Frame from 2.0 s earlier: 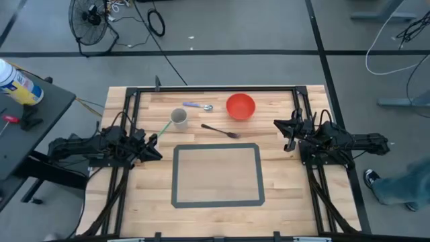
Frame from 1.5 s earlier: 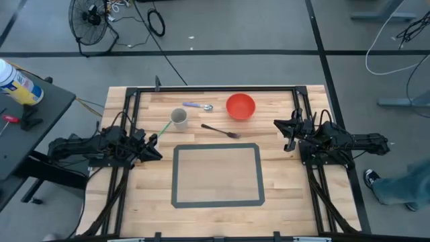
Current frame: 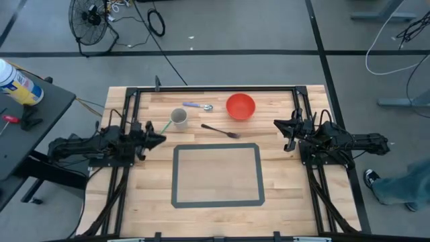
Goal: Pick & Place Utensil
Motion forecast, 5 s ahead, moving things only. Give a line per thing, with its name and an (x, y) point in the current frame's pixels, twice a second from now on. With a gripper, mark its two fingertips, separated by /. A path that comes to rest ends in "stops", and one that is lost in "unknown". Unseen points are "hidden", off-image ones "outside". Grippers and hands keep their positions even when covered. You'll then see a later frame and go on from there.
robot's left gripper: (166, 136)/(166, 138) (164, 126)/(163, 128) (169, 128)/(169, 129) (171, 128)/(171, 129) stops
robot's right gripper: (274, 122)/(274, 121) (274, 122)/(274, 121) (275, 120)/(276, 119) (281, 128)/(281, 126) (280, 129)/(280, 127) (265, 126)/(265, 124) (246, 123)/(247, 122) (239, 123)/(241, 115) (239, 124)/(241, 114) (237, 122)/(239, 114) (237, 119)/(238, 116)

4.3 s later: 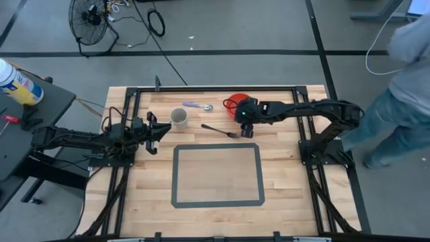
red bowl: (241, 106) (241, 106) (241, 106) (241, 105) (228, 132) (216, 160) (218, 169) (216, 171) stops
robot's right gripper: (240, 122)/(241, 114) (237, 121)/(238, 115) (238, 118)/(238, 117) (237, 120)/(237, 120) (228, 136)/(228, 136) (217, 178)/(217, 178) (220, 186)/(219, 185) (218, 188)/(218, 188) (218, 190)/(218, 189) (221, 195)/(219, 188) (218, 171)/(217, 161)

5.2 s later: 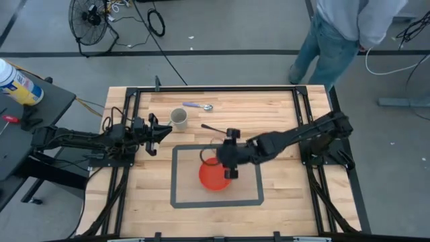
robot's right gripper: (218, 157)/(219, 147) (214, 142)/(216, 134) (218, 138)/(220, 132) (218, 134)/(221, 129) (217, 130)/(219, 125) (217, 130)/(219, 126) (218, 133)/(220, 129) (218, 132)/(219, 130) stops

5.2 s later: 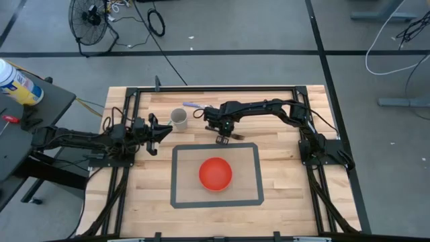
red bowl: (216, 173) (216, 173) (216, 173) (216, 173) (217, 173) (218, 173) (215, 173) (211, 173) (210, 173) (204, 173) (202, 173)
dark metal fork: (224, 132) (224, 132) (221, 131) (214, 137) (212, 151) (211, 165) (204, 171) (197, 175) (195, 175) (187, 176) (184, 176)
robot's right gripper: (225, 134)/(226, 132) (226, 135)/(227, 133) (223, 130)/(223, 130) (212, 143)/(212, 143) (204, 165)/(204, 164) (209, 169)/(209, 169) (208, 171)/(208, 170) (208, 174)/(208, 171) (207, 174)/(207, 170) (201, 173)/(201, 169) (196, 166)/(197, 162)

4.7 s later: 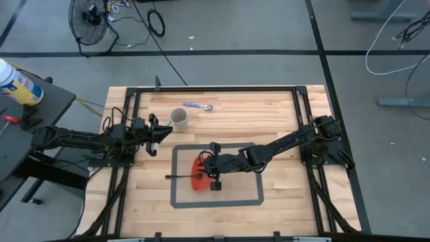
robot's left gripper: (173, 128)/(172, 129) (173, 128)/(173, 129) (173, 128)/(173, 129) (173, 128)/(173, 129) (173, 128)/(173, 129) (173, 126)/(173, 128) (173, 124)/(173, 125) (173, 127)/(173, 129) (173, 128)/(173, 130) (174, 130)/(174, 131) (181, 127)/(181, 128)
robot's right gripper: (198, 169)/(198, 166) (197, 160)/(197, 156) (205, 136)/(207, 132) (214, 121)/(216, 114) (218, 107)/(217, 100) (217, 105)/(214, 100) (209, 100)/(211, 98) (207, 102)/(212, 100) (206, 103)/(212, 104) (212, 103)/(216, 101) (209, 120)/(212, 114)

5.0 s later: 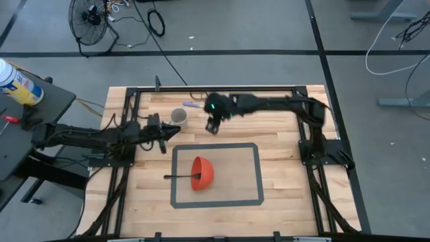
green straw: (163, 131) (163, 131) (163, 131) (162, 131) (161, 132) (159, 136) (157, 138) stops
robot's left gripper: (181, 127)/(181, 128) (197, 105)/(198, 107) (204, 93)/(205, 96) (202, 101)/(203, 108) (199, 102)/(200, 108) (200, 103)/(200, 105) (202, 101)/(203, 103) (206, 99)/(207, 104) (205, 104)/(205, 109) (202, 107)/(202, 110) (198, 107)/(198, 111)
robot's right gripper: (209, 120)/(212, 114) (214, 155)/(215, 148) (216, 172)/(218, 165) (220, 178)/(221, 170) stops

